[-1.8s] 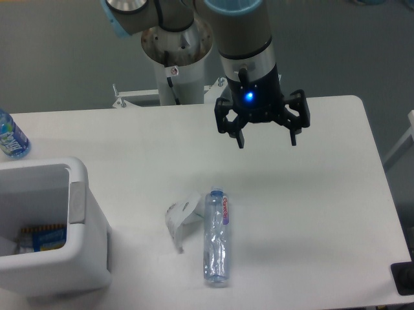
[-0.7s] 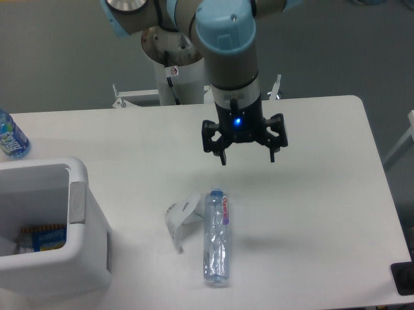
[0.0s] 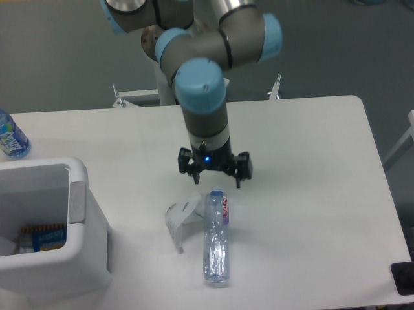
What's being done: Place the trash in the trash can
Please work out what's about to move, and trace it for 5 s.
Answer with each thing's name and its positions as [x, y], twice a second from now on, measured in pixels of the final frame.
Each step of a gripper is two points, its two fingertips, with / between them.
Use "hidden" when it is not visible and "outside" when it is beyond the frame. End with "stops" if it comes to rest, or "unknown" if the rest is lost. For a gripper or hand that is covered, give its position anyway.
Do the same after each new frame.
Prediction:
crumpled white wrapper: [183, 220] [183, 221] [183, 221] [187, 223] [199, 220] [202, 221] [198, 217] [187, 209] [109, 212] [38, 216] [49, 226]
clear plastic bottle: [217, 237] [217, 237] [217, 237] [220, 237] [235, 239] stops
gripper: [239, 181]/[201, 179] [220, 203]/[186, 195] [212, 206]/[182, 197] [195, 204]/[188, 202] [192, 199]/[192, 199] [185, 190]/[185, 190] [199, 193]/[199, 193] [171, 175]/[171, 175] [91, 173]/[91, 173] [24, 183]/[21, 182] [50, 187]/outside

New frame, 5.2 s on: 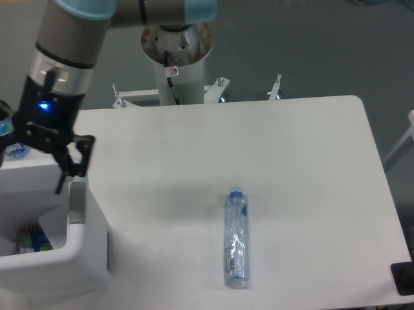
gripper: [50, 186]/outside [131, 197]/[71, 186] [222, 213]/[172, 216] [251, 240]/[208, 242] [253, 250]/[214, 253] [256, 262]/[217, 264] [256, 266]/[219, 269] [253, 267]/[217, 270] [252, 268]/[216, 271] [249, 269]/[220, 271] [247, 269]/[223, 271]

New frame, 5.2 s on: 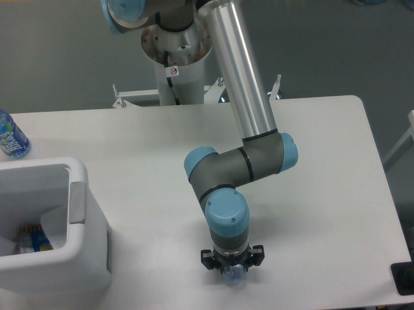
clear plastic bottle: [234, 237] [235, 237] [240, 239] [246, 242] [217, 231] [154, 222] [90, 222] [42, 226] [18, 227] [37, 228] [40, 230]
gripper: [247, 269]/[223, 271] [245, 270]/[225, 271] [261, 272]/[237, 275] [273, 277]/[243, 281] [255, 256]/[221, 262] [185, 242]/[147, 246] [96, 243]/[53, 244] [37, 247]/outside [4, 268]/outside [22, 264]/outside [109, 245]/[40, 248]

